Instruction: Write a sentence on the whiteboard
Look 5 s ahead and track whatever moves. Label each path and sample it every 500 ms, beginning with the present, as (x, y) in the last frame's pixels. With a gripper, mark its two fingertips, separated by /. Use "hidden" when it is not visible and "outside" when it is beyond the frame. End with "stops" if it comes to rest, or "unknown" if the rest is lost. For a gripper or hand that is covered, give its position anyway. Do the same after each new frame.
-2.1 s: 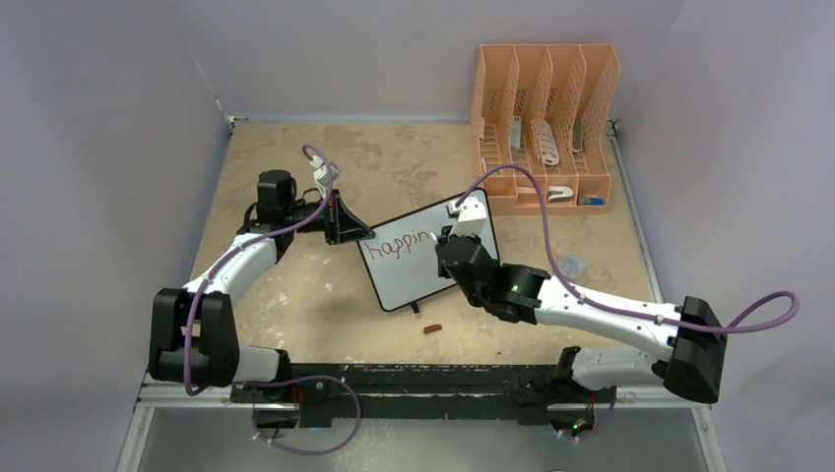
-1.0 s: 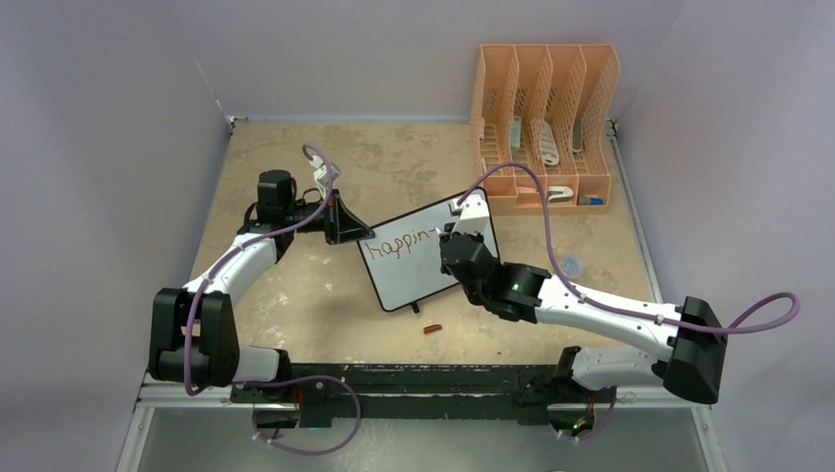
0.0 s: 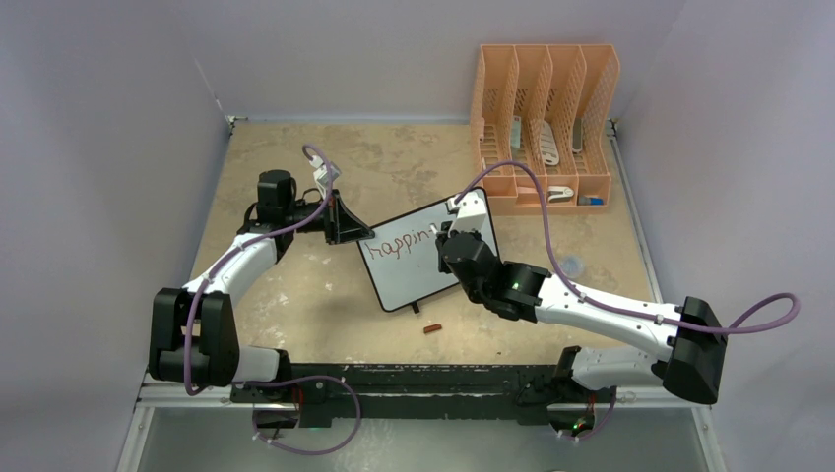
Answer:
white marker pen: (440, 237) (439, 242) (441, 247) (447, 246) (454, 243) (457, 240) (454, 236) (453, 234) (452, 232) (452, 235) (456, 242)
robot's right gripper: (440, 238)/(443, 238) (439, 243)/(442, 242) (442, 247)/(445, 247) (447, 246)/(450, 246) (452, 244)/(455, 244) (458, 240)/(461, 240) (454, 236)/(457, 236) (454, 234)/(457, 234) (452, 233)/(454, 232) (448, 235)/(451, 234) (453, 241)/(456, 240)

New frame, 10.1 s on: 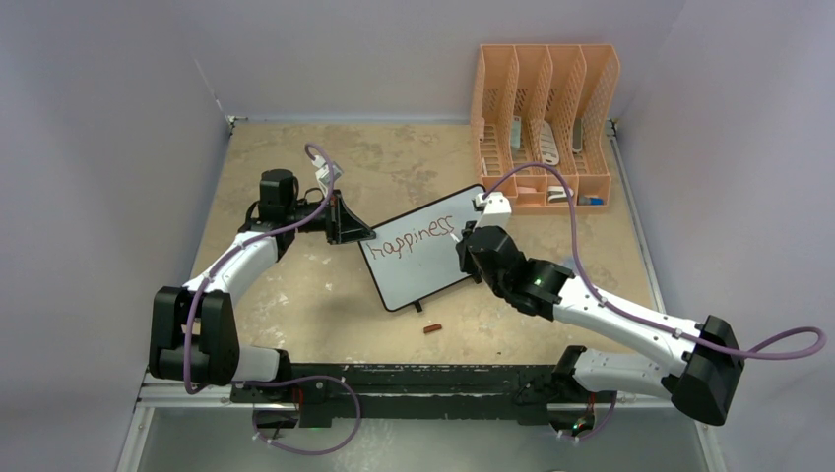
white marker pen: (461, 244) (474, 233) (477, 228) (476, 225) (471, 225) (470, 225) (473, 226) (473, 226) stops
robot's right gripper: (461, 244)/(463, 243) (475, 234)/(478, 234) (482, 229)/(485, 229) (477, 225)/(480, 225) (472, 226)/(475, 226) (470, 225)/(473, 225) (473, 226)/(476, 226) (474, 230)/(477, 230) stops

